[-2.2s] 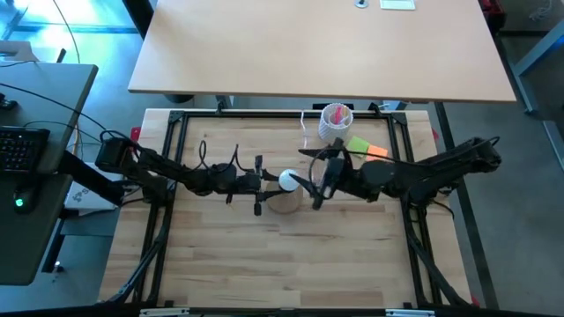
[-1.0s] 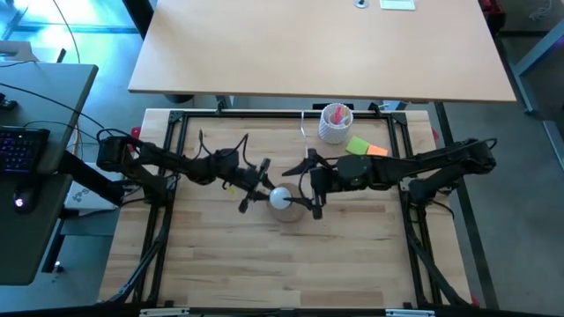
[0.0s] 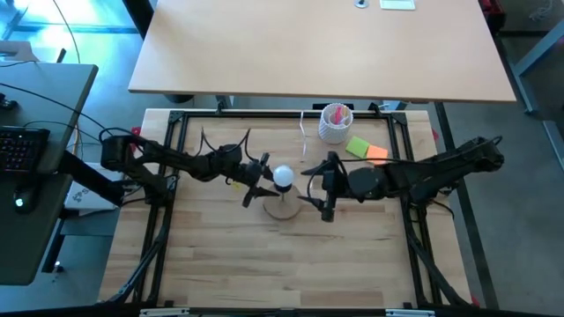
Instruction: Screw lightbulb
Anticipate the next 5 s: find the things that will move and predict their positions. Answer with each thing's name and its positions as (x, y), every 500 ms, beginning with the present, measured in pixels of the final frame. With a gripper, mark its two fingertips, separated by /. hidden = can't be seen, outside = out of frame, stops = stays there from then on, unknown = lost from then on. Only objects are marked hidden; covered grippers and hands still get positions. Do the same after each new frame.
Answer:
white light bulb: (283, 176) (282, 176) (282, 176) (282, 176) (281, 178) (281, 176) (282, 172) (285, 165) (287, 166) (285, 175) (275, 195)
lamp with round wooden base: (283, 199) (282, 199) (282, 199) (282, 199) (282, 200) (283, 199) (283, 196) (282, 190) (282, 189) (280, 195) (276, 215)
robot's left gripper: (283, 185)/(280, 195) (289, 186)/(283, 200) (290, 179)/(286, 192) (289, 182)/(286, 192) (289, 185)/(286, 195) (289, 185)/(286, 195) (291, 175)/(290, 185) (290, 167)/(291, 177) (290, 168)/(292, 178) (291, 176)/(291, 186) (283, 204)/(277, 213)
robot's right gripper: (298, 196)/(301, 174) (298, 197)/(302, 175) (297, 198)/(300, 176) (292, 194)/(295, 171) (284, 188)/(280, 167) (278, 189)/(274, 168) (277, 173)/(283, 156) (278, 161)/(290, 149) (280, 162)/(290, 147) (285, 162)/(294, 145) (292, 210)/(289, 189)

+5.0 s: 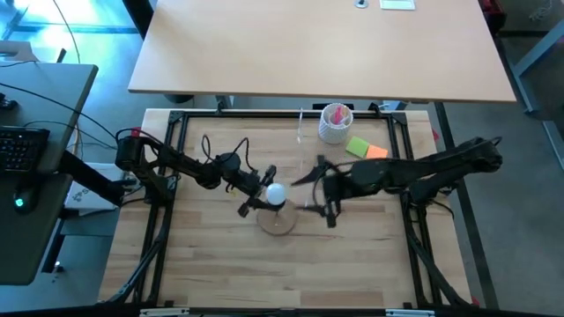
white light bulb: (276, 195) (270, 202) (271, 200) (272, 198) (276, 191) (282, 180) (281, 180) (284, 179) (281, 179) (261, 171) (259, 177)
lamp with round wooden base: (277, 215) (271, 221) (272, 220) (274, 218) (278, 211) (282, 201) (283, 201) (284, 200) (283, 200) (269, 193) (264, 199)
robot's left gripper: (284, 202)/(278, 212) (279, 211)/(271, 220) (279, 211)/(272, 219) (281, 208)/(274, 217) (287, 198)/(282, 208) (292, 184)/(291, 195) (292, 184)/(291, 195) (292, 184)/(291, 195) (291, 185)/(291, 196) (267, 174)/(267, 184) (270, 188)/(267, 199)
robot's right gripper: (294, 208)/(291, 186) (276, 211)/(272, 190) (274, 213)/(268, 190) (269, 208)/(265, 187) (269, 199)/(273, 179) (274, 182)/(284, 166) (272, 184)/(281, 167) (269, 188)/(276, 168) (273, 180)/(281, 159) (289, 223)/(286, 198) (270, 193)/(269, 170)

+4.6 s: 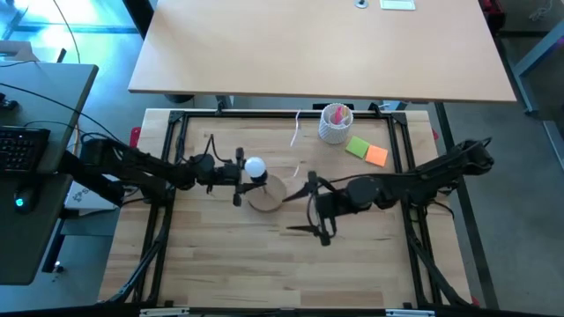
white light bulb: (255, 167) (261, 180) (260, 181) (260, 175) (261, 161) (257, 151) (252, 141) (250, 132) (258, 134) stops
lamp with round wooden base: (264, 190) (264, 202) (264, 202) (264, 199) (266, 187) (264, 177) (262, 169) (261, 163) stops
robot's left gripper: (267, 175)/(266, 185) (271, 189)/(267, 199) (271, 189)/(267, 199) (271, 183)/(269, 193) (270, 167)/(272, 177) (264, 157)/(269, 166) (257, 145)/(262, 153) (253, 139)/(261, 149) (255, 143)/(261, 153) (253, 154)/(257, 165) (253, 161)/(257, 172)
robot's right gripper: (286, 227)/(282, 202) (269, 184)/(269, 162) (264, 187)/(259, 169) (257, 184)/(256, 167) (260, 173)/(270, 158) (277, 174)/(290, 160) (289, 190)/(302, 175) (288, 192)/(301, 177) (288, 193)/(300, 178) (285, 210)/(292, 193) (284, 205)/(292, 188)

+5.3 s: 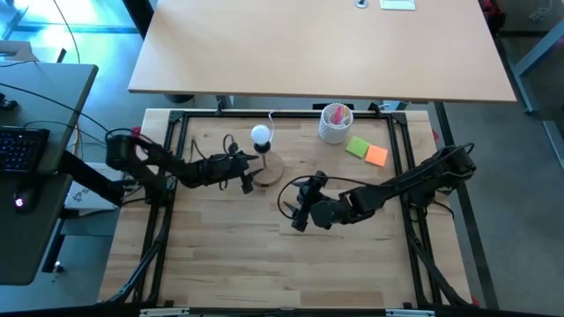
white light bulb: (260, 135) (260, 135) (261, 140) (259, 139) (254, 131) (249, 123) stops
lamp with round wooden base: (264, 164) (265, 164) (262, 163) (259, 160) (257, 156) (256, 152) stops
robot's left gripper: (259, 158)/(264, 169) (268, 163)/(271, 170) (266, 162)/(267, 164) (261, 153)/(261, 155) (261, 153)/(262, 156) (254, 150)/(258, 157) (246, 146)/(250, 154) (238, 137)/(246, 151) (241, 138)/(246, 154) (235, 122)/(240, 140) (242, 115)/(249, 133)

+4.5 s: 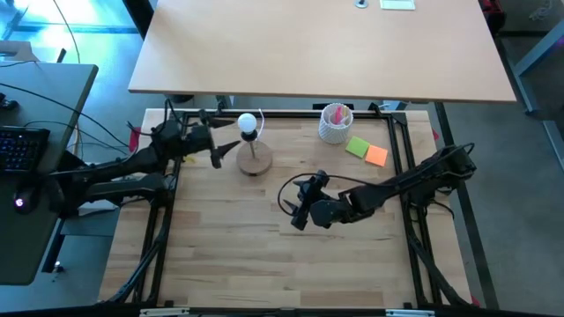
robot's left gripper: (235, 122)/(240, 140) (242, 115)/(249, 133) (245, 113)/(251, 131) (244, 112)/(250, 126) (246, 116)/(252, 130) (249, 122)/(255, 136) (244, 118)/(251, 135) (233, 121)/(240, 137) (239, 134)/(244, 150) (253, 138)/(256, 154) (264, 137)/(266, 150)

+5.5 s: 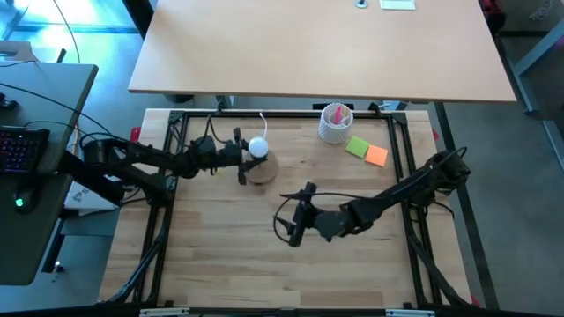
white light bulb: (258, 147) (262, 168) (265, 170) (265, 173) (266, 171) (266, 165) (262, 165) (264, 168) (268, 171) stops
lamp with round wooden base: (260, 165) (257, 158) (256, 157) (256, 157) (251, 159) (245, 158) (246, 158) (248, 159) (250, 160) stops
robot's left gripper: (266, 148)/(267, 157) (266, 157)/(268, 167) (268, 160)/(270, 169) (269, 163)/(271, 172) (268, 163)/(270, 172) (259, 151)/(263, 159) (260, 153)/(264, 161) (261, 155)/(265, 163) (265, 160)/(268, 169) (267, 163)/(270, 173) (268, 165)/(270, 174)
robot's right gripper: (274, 215)/(280, 196) (262, 203)/(265, 182) (262, 197)/(257, 178) (270, 187)/(263, 170) (268, 182)/(266, 165) (260, 168)/(269, 153) (258, 174)/(264, 158) (256, 177)/(260, 155) (272, 185)/(266, 163) (283, 183)/(271, 167) (274, 189)/(259, 175)

